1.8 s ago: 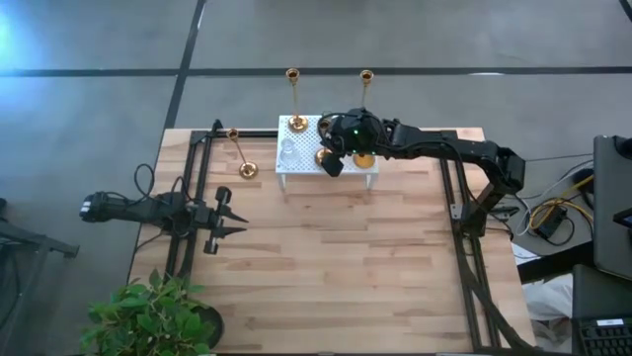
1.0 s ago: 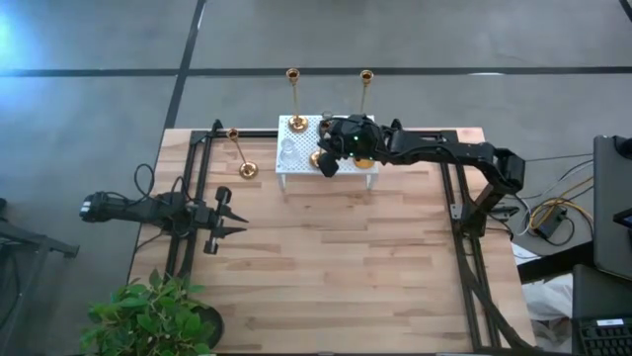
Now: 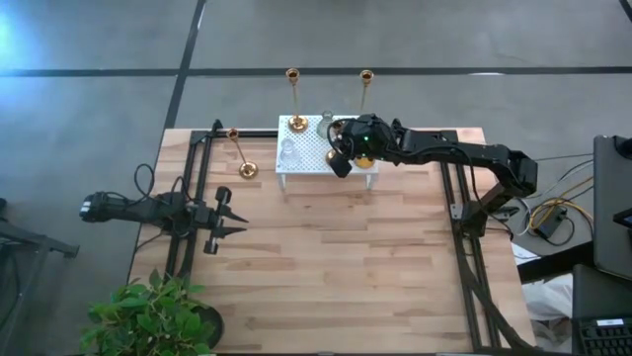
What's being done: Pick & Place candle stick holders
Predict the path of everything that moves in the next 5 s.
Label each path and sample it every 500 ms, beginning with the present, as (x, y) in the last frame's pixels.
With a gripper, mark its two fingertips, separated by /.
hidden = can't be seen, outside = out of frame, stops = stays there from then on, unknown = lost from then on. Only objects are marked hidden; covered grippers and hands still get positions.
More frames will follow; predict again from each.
robot's right gripper: (334, 142)/(334, 142) (335, 141)/(335, 141) (336, 141)/(336, 141) (334, 144)/(337, 140) (332, 144)/(339, 136) (365, 150)/(370, 142) (403, 173)/(404, 173) (404, 198)/(404, 198) (407, 197)/(407, 197) (400, 197)/(400, 197) (398, 200)/(398, 199)

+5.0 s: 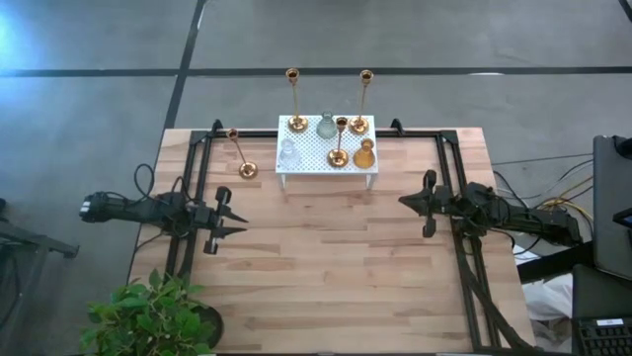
medium gold candlestick holder: (242, 154) (242, 154) (242, 154) (242, 154) (242, 154) (242, 154) (242, 154) (242, 151) (243, 142) (235, 123) (252, 107)
robot's left gripper: (248, 224)/(247, 230) (247, 206)/(247, 211) (241, 182)/(244, 186) (235, 172)/(242, 177) (234, 160)/(243, 165) (235, 154)/(244, 159) (238, 150)/(247, 155) (242, 149)/(245, 150) (247, 146)/(247, 146) (230, 112)/(231, 112) (257, 104)/(257, 105)

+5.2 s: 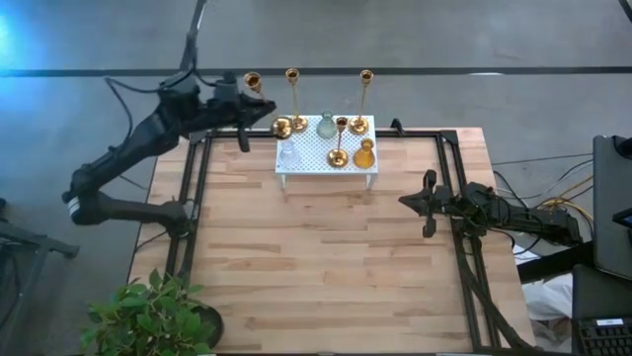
medium gold candlestick holder: (269, 106) (297, 118) (308, 125) (310, 130) (311, 135) stops
robot's left gripper: (272, 103)/(272, 104) (299, 116)/(299, 117) (310, 122)/(310, 122) (312, 128)/(312, 128) (312, 132)/(312, 132) stops

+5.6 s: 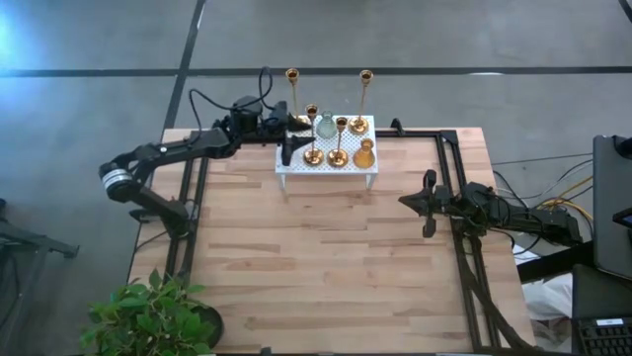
robot's left gripper: (311, 126)/(313, 136) (301, 127)/(303, 138) (284, 124)/(286, 135) (266, 128)/(266, 139) (249, 170)/(247, 185) (234, 198)/(232, 212) (246, 217)/(243, 229) (246, 218)/(243, 231) (248, 212)/(245, 224) stops

